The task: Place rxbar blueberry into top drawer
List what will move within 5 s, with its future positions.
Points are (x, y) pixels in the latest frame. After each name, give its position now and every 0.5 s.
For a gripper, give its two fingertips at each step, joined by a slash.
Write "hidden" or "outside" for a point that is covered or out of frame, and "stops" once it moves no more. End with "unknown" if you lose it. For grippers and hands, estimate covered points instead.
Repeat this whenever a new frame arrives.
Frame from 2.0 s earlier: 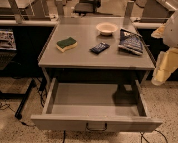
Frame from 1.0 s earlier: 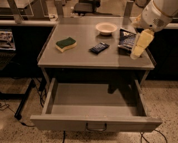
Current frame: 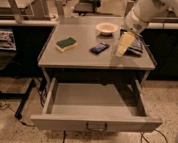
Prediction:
robot gripper with yellow fingers: (119, 55)/(121, 25) (114, 53)/(116, 25) (110, 52)/(112, 25) (106, 52)/(107, 27) (105, 55)/(105, 32) (104, 57)/(105, 35) (103, 58)/(104, 37) (102, 58)/(103, 38) (102, 59)/(103, 39) (102, 59)/(104, 40) (102, 58)/(103, 42)

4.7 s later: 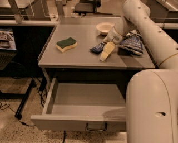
small dark blue snack bar: (100, 48) (99, 49) (98, 49) (96, 49) (95, 49) (96, 50) (97, 51) (104, 60) (111, 70) (115, 78) (114, 82)
robot gripper with yellow fingers: (102, 60)/(104, 40) (101, 57)/(102, 42) (100, 54)/(101, 44) (100, 53)/(101, 45) (101, 51)/(100, 46) (102, 52)/(102, 47) (104, 52)/(103, 47) (111, 61)/(110, 56) (117, 69)/(116, 65) (121, 76)/(119, 72) (119, 80)/(118, 77)

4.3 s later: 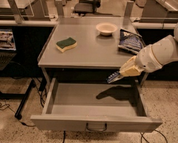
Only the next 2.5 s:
small dark blue snack bar: (116, 77) (114, 81) (112, 85) (112, 89) (112, 92) (112, 94)
robot gripper with yellow fingers: (121, 74)/(120, 71) (120, 79)/(118, 75) (118, 83)/(117, 80) (117, 87)/(116, 84) (118, 89)/(117, 87) (117, 90)/(116, 87)

